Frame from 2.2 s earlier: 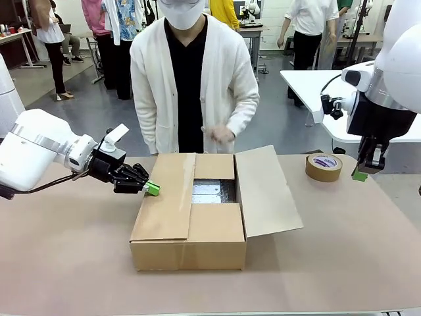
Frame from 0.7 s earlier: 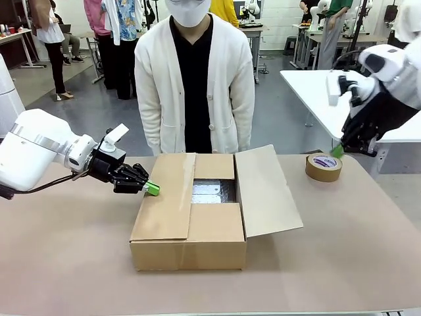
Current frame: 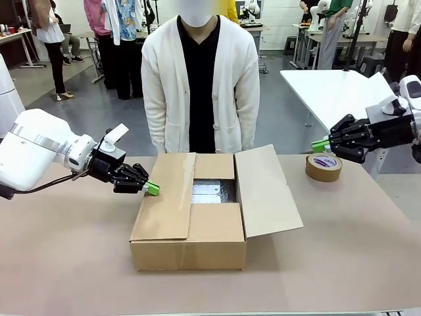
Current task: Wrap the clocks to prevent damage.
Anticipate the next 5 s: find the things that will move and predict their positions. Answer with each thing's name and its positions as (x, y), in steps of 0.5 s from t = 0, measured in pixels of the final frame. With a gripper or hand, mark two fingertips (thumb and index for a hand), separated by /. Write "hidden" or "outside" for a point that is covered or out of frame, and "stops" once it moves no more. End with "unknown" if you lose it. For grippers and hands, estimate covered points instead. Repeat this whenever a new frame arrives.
brown cardboard box: (203, 208) (203, 208) (203, 208) (203, 208) (203, 208) (203, 208) (203, 208) (203, 207) (198, 207) (189, 210) (189, 211)
robot's right gripper: (313, 147)/(313, 147) (317, 142)/(317, 143) (318, 153)/(318, 153) (320, 184)/(320, 184) (323, 183)/(323, 183) (311, 185)/(311, 185) (284, 194)/(284, 194) (273, 190)/(273, 190) (254, 176)/(254, 177) (234, 176)/(234, 176) (231, 179)/(231, 179)

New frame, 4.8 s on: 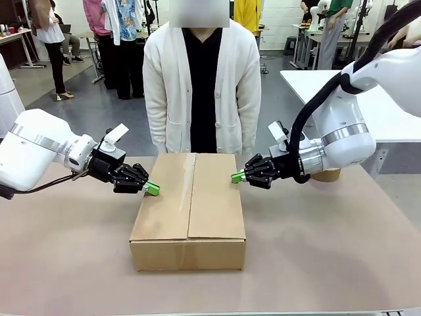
roll of brown packing tape: (324, 167) (324, 167) (324, 167) hidden (215, 120) (198, 128) (196, 153) (194, 177) (189, 181) (189, 176) (188, 171)
hand on the left: outside outside (177, 153)/(173, 160) (199, 130)/(199, 133) (205, 102)/(208, 104) (192, 113)/(192, 120) (191, 142)/(191, 153) (190, 172)/(190, 185) (184, 196)/(186, 203) (184, 216)/(183, 223) (185, 231)/(183, 240)
hand on the right: outside outside (311, 151)/(322, 154) (275, 132)/(282, 137) (218, 108)/(219, 116) (199, 113)/(203, 123) (195, 132)/(203, 145) (192, 152)/(203, 167) (182, 153)/(199, 174) (183, 154)/(200, 170) (185, 156)/(200, 168)

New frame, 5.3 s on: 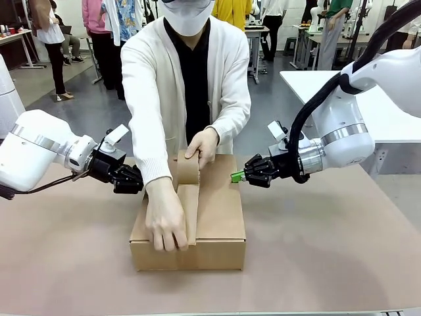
roll of brown packing tape: (188, 169) (188, 170) (188, 171) (189, 164) (191, 152) (193, 139) (195, 137) (196, 136) (195, 142) (197, 149) (198, 153)
hand on the left: (186, 240)/(184, 250) (189, 239)/(189, 249) (193, 237)/(195, 247) (198, 234)/(196, 247) (204, 229)/(195, 249) (210, 224)/(193, 251) (210, 224)/(194, 251) (210, 224)/(194, 251) (209, 224)/(195, 251) (210, 224)/(195, 251) (213, 220)/(196, 248)
hand on the right: (186, 157)/(199, 168) (186, 159)/(199, 170) (186, 161)/(199, 173) (187, 153)/(200, 165) (189, 139)/(200, 150) (191, 124)/(201, 135) (193, 125)/(202, 135) (195, 126)/(203, 134) (193, 136)/(203, 142) (195, 144)/(204, 150) (196, 149)/(205, 154)

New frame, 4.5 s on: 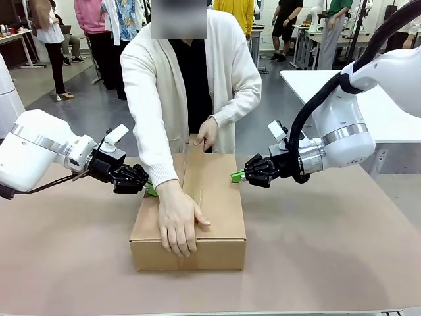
brown cardboard box: (189, 211) (189, 211) (189, 211) (189, 211) (189, 211) (189, 211) (189, 211) (189, 211) (189, 211) (189, 211) (190, 198)
roll of brown packing tape: (197, 149) (198, 153) (198, 155) (209, 153) (265, 147) (326, 168) (338, 172) stops
hand on the left: (210, 224)/(195, 251) (213, 220)/(196, 248) (212, 185)/(203, 205) (203, 153)/(205, 164) (196, 155)/(201, 162) (197, 156)/(201, 161) (188, 147)/(189, 154) outside outside (168, 140)/(162, 145) (168, 136)/(160, 142)
hand on the right: (195, 144)/(204, 150) (196, 149)/(205, 154) (196, 150)/(206, 155) (205, 146)/(216, 153) (254, 139)/(264, 146) (306, 150)/(317, 155) (266, 141)/(273, 149) outside outside (234, 138)/(239, 144) (232, 135)/(239, 143)
robot's left gripper: (159, 192)/(159, 192) (159, 192)/(159, 192) (159, 192)/(159, 192) (159, 192)/(159, 192) (159, 192)/(159, 192) (159, 192)/(159, 192) (159, 192)/(159, 192) (159, 192)/(159, 192) (157, 190)/(157, 190) (128, 157)/(128, 157) (99, 117)/(99, 117)
robot's right gripper: (231, 178)/(231, 178) (231, 178)/(231, 178) (231, 178)/(231, 178) (231, 178)/(231, 178) (231, 178)/(231, 178) (231, 178)/(231, 178) (231, 178)/(231, 178) (231, 178)/(231, 178) (232, 176)/(232, 176) (249, 141)/(249, 141) (271, 106)/(271, 106)

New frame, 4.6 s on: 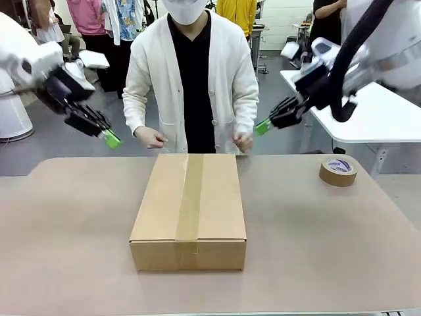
brown cardboard box: (189, 211) (190, 195) (191, 178) (193, 162) (235, 142) (272, 122) (302, 102) (328, 98) (353, 99) (369, 100) (369, 101)
hand on the left: (168, 140)/(162, 145) (168, 135)/(160, 142) (168, 129)/(158, 138) (168, 123)/(157, 134) (197, 114)/(194, 127) (229, 104)/(233, 118) (268, 92)/(273, 104) (300, 91)/(307, 102) (329, 92)/(340, 102) (350, 97)/(362, 105) (355, 104)/(366, 110)
hand on the right: (234, 138)/(239, 144) (232, 134)/(239, 143) (230, 129)/(239, 142) (228, 125)/(239, 140) (242, 112)/(251, 121) (255, 98)/(264, 102) (267, 83)/(278, 84) outside outside outside outside
robot's left gripper: (120, 147)/(120, 147) (96, 113)/(97, 113) (101, 121)/(101, 121) (100, 120)/(101, 120) (99, 121)/(101, 120) (93, 119)/(99, 117) (84, 121)/(99, 115) (81, 120)/(97, 113) (82, 121)/(97, 112) (80, 104)/(99, 94) (52, 100)/(75, 89)
robot's right gripper: (256, 132)/(256, 133) (271, 105)/(271, 105) (273, 104)/(273, 104) (272, 103)/(272, 104) (273, 102)/(272, 105) (275, 101)/(273, 112) (279, 105)/(277, 117) (282, 107)/(281, 120) (283, 107)/(282, 120) (283, 93)/(285, 105) (329, 101)/(342, 117)

